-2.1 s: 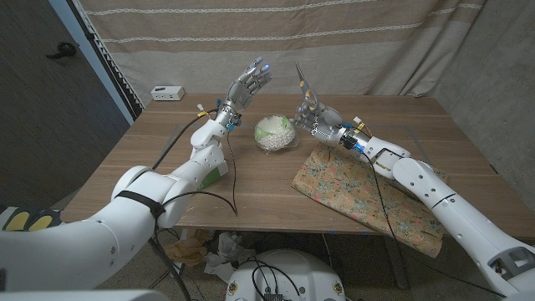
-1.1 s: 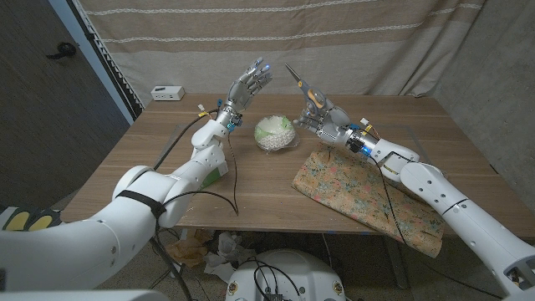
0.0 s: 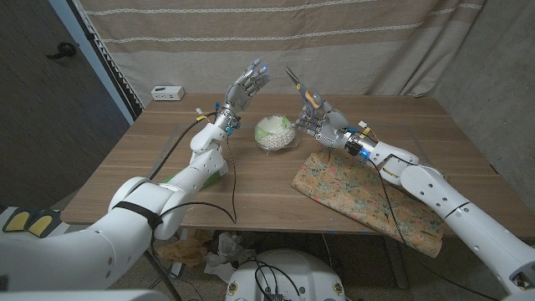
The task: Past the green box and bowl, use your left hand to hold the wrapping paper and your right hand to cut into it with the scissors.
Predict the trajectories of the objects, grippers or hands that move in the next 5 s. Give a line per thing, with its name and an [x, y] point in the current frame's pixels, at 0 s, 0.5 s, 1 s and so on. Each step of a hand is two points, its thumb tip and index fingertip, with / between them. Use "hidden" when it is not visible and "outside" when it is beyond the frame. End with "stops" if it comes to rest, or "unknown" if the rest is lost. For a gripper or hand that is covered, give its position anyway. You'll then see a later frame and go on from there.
grey and orange scissors: [306, 94] [306, 92] [307, 92] [306, 93] [306, 92] [308, 90] [309, 89] [311, 88] [312, 88] [313, 87] [318, 85]
right hand: [314, 98]/[303, 110] [315, 94]/[303, 107] [316, 94]/[303, 105] [315, 93]/[303, 105] [315, 92]/[303, 104] [318, 90]/[305, 101] [320, 90]/[307, 101] stops

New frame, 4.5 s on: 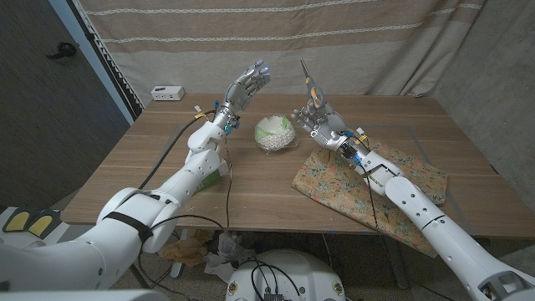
grey and orange scissors: [313, 87] [318, 85] [324, 84] [331, 85] [331, 84] [325, 84] stops
right hand: [318, 94]/[310, 102] [322, 92]/[311, 100] [326, 91]/[311, 99] [332, 90]/[311, 95] [333, 89]/[312, 96] [330, 90]/[312, 98] [327, 92]/[312, 99] [328, 92]/[312, 99] stops

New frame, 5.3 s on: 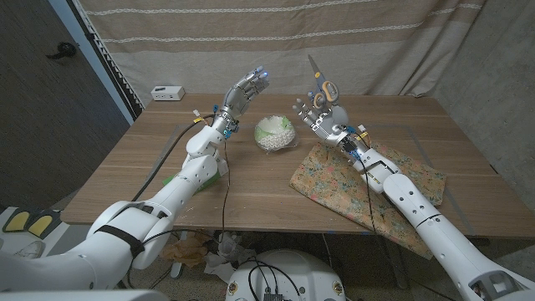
right hand: [330, 89]/[310, 94] [331, 86]/[309, 91] [333, 84]/[310, 86] [337, 83]/[312, 83] [337, 83]/[312, 84] [336, 83]/[313, 88] [336, 83]/[313, 91] stops

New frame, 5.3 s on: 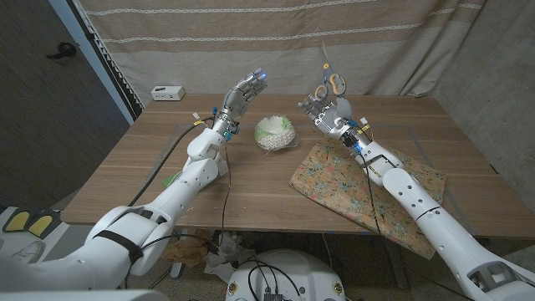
grey and orange scissors: [329, 77] [331, 76] [334, 75] [340, 73] [344, 72] [347, 70] [349, 69] [349, 70] [346, 69] stops
left hand: [266, 85]/[265, 75] [266, 85]/[265, 75] [265, 86]/[268, 78] [266, 90]/[275, 84] [268, 93]/[280, 86] [273, 97]/[283, 90] [281, 108]/[289, 100] [284, 118]/[295, 108] [287, 125]/[297, 110] [287, 130]/[300, 114] [287, 135]/[303, 117]
right hand: [338, 81]/[315, 95] [341, 79]/[317, 94] [344, 77]/[321, 92] [351, 75]/[327, 89] [355, 73]/[331, 88] [359, 72]/[334, 87] [360, 72]/[335, 86] [360, 74]/[335, 88] [357, 74]/[333, 88] stops

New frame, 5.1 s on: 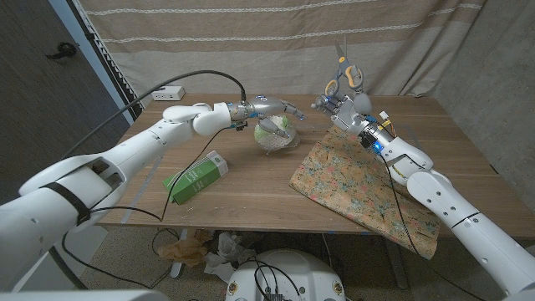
grey and orange scissors: [343, 70] [342, 70] [343, 71] [346, 70] [348, 69] [351, 69] [354, 68] [356, 67] [357, 66] stops
left hand: [288, 136]/[303, 118] [288, 138]/[305, 118] [289, 140]/[309, 120] [291, 142]/[313, 125] [294, 144]/[317, 130] [296, 145]/[321, 135] [301, 150]/[323, 140] [304, 153]/[326, 143] [306, 155]/[329, 144] [307, 156]/[333, 145] [309, 157]/[335, 146]
right hand: [354, 74]/[330, 89] [353, 75]/[329, 89] [354, 75]/[330, 89] [356, 74]/[333, 89] [359, 73]/[336, 88] [361, 72]/[339, 87] [364, 71]/[341, 86] [367, 71]/[343, 86] stops

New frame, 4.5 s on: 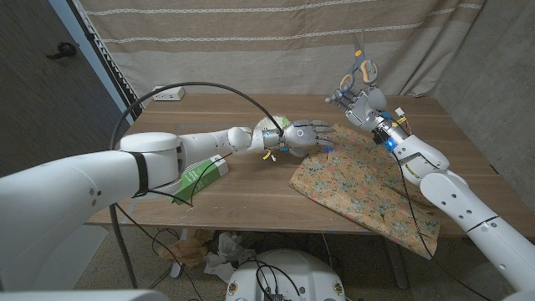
grey and orange scissors: [359, 65] [359, 64] [360, 63] [361, 63] [362, 63] [363, 63] [363, 65] [362, 68] [358, 72] [353, 77] [348, 81]
floral wrapping paper: [369, 186] [369, 186] [371, 185] [371, 179] [371, 171] [369, 162] [361, 146] [354, 130] [349, 119] [346, 110] [342, 102]
left hand: [307, 156]/[333, 145] [309, 157]/[335, 146] [311, 157]/[335, 148] [312, 155]/[332, 146] [313, 152]/[328, 143] [313, 147]/[324, 139] [308, 132]/[320, 125] [301, 120]/[314, 114] [297, 115]/[310, 109] [296, 112]/[308, 106] [295, 110]/[307, 103]
right hand: [369, 69]/[345, 84] [370, 68]/[346, 83] [371, 67]/[347, 82] [372, 67]/[348, 82] [373, 67]/[349, 82] [375, 67]/[349, 82] [375, 69]/[349, 84] [374, 72]/[348, 86] [370, 76]/[345, 90] [365, 80]/[341, 94] [360, 84]/[336, 98]

